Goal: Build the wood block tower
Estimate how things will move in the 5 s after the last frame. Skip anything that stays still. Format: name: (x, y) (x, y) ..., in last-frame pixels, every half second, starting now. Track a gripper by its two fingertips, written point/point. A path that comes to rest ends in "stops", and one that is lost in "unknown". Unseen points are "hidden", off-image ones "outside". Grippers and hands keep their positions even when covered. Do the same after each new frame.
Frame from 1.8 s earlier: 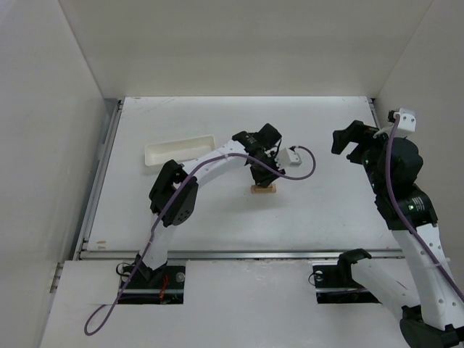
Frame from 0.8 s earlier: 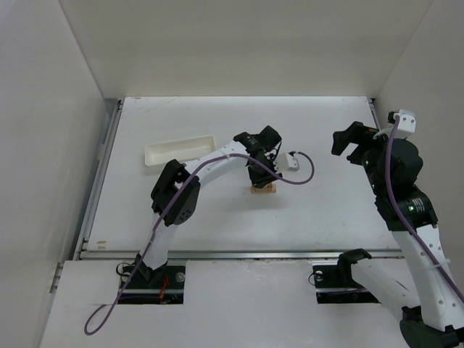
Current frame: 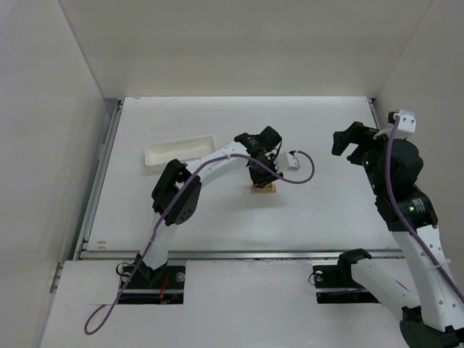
robot's left gripper: (262, 181)/(263, 187) (262, 181)/(264, 187) (263, 182)/(264, 188) (262, 182)/(264, 188) (261, 179)/(263, 190) (261, 177)/(263, 192) (258, 160)/(262, 176) (210, 144)/(221, 156) (201, 149)/(213, 160) stops
robot's right gripper: (337, 132)/(365, 138) (337, 132)/(366, 139) (337, 132)/(366, 139) (337, 132)/(366, 139) (337, 132)/(366, 139) (336, 133)/(365, 139) (324, 126)/(352, 130) (282, 132)/(304, 134) (256, 163)/(276, 159) (256, 168)/(275, 163) (257, 170)/(268, 166)

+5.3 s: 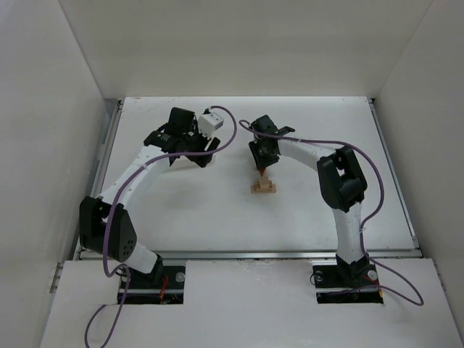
orange triangular block: (262, 169) hidden hidden (274, 136) (268, 147) (265, 159) (261, 170) (249, 182) (268, 164) (282, 132) (254, 128)
robot's left gripper: (197, 149)/(210, 159) (197, 149)/(210, 159) (195, 140)/(209, 148) (210, 103)/(221, 117) (223, 118)/(231, 136) (221, 122)/(228, 144) (231, 122)/(236, 147) (239, 135)/(239, 164) (233, 131)/(238, 158) (223, 116)/(235, 144) (218, 109)/(237, 139)
robot's right gripper: (259, 168)/(266, 166) (262, 160)/(269, 157) (278, 119)/(288, 117) (275, 129)/(285, 125) (259, 158)/(268, 152) (256, 163)/(263, 158) (255, 171)/(262, 166) (244, 181)/(244, 178) (263, 160)/(271, 156) (281, 129)/(290, 127) (258, 117)/(264, 118)

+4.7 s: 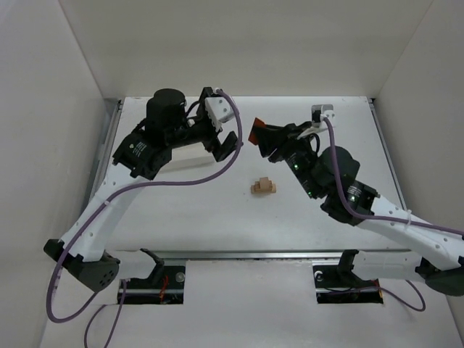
orange triangular block: (257, 131) (252, 126) (255, 125) (252, 121) (255, 120) (256, 120) (254, 121) (253, 122) (251, 125) (250, 125) (239, 132)
robot's left gripper: (228, 113)/(243, 142) (222, 104)/(240, 135) (231, 109)/(248, 141) (242, 109)/(258, 137) (244, 118)/(260, 137) (243, 117)/(259, 134) (244, 120)/(259, 134) (249, 129)/(255, 135) (248, 131)/(254, 136) (247, 133)/(253, 138) (241, 139)/(247, 144)
robot's right gripper: (256, 125)/(264, 123) (251, 120)/(257, 121) (254, 120)/(258, 122) (251, 116)/(255, 119) (253, 115)/(258, 118) (254, 115)/(258, 118) (250, 118)/(255, 121) (249, 119)/(254, 123) (248, 121)/(253, 124) (244, 121)/(258, 128) (266, 105)/(287, 112)

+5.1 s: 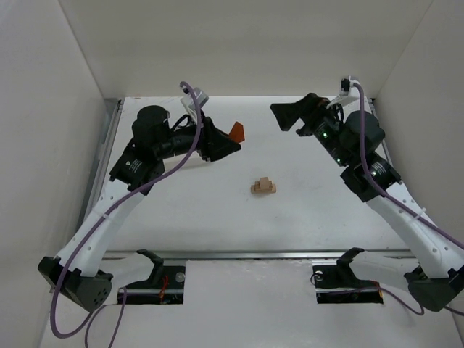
orange triangular block: (236, 133) (235, 134) (235, 133) (236, 130) (234, 128) (233, 127) (233, 127) (233, 128) (246, 126) (256, 145) hidden
robot's left gripper: (236, 140)/(241, 145) (236, 140)/(238, 145) (237, 139)/(238, 144) (238, 136)/(239, 141) (237, 135)/(238, 140) (237, 134)/(238, 139) (237, 134)/(238, 139) (237, 136)/(238, 141) (230, 137)/(238, 154) (213, 141)/(227, 160) (209, 144)/(224, 163)
robot's right gripper: (272, 105)/(293, 106) (254, 144)/(260, 127) (262, 147)/(259, 127) (250, 141)/(245, 128) (242, 135)/(238, 122) (237, 134)/(236, 123) (236, 133)/(235, 126) (235, 133)/(235, 128) (247, 129)/(252, 123) (259, 156)/(265, 150) (276, 175)/(277, 166)

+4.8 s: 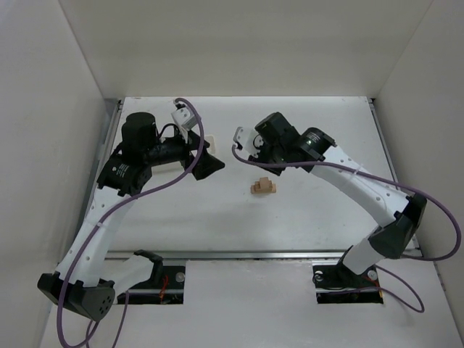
robot's left gripper: (210, 145)/(225, 164) (202, 137)/(219, 157) (204, 138)/(220, 157) (206, 138)/(222, 156) stops
robot's right gripper: (269, 167)/(272, 158) (269, 181)/(268, 172) (269, 178)/(267, 169) (271, 182)/(268, 173) stops

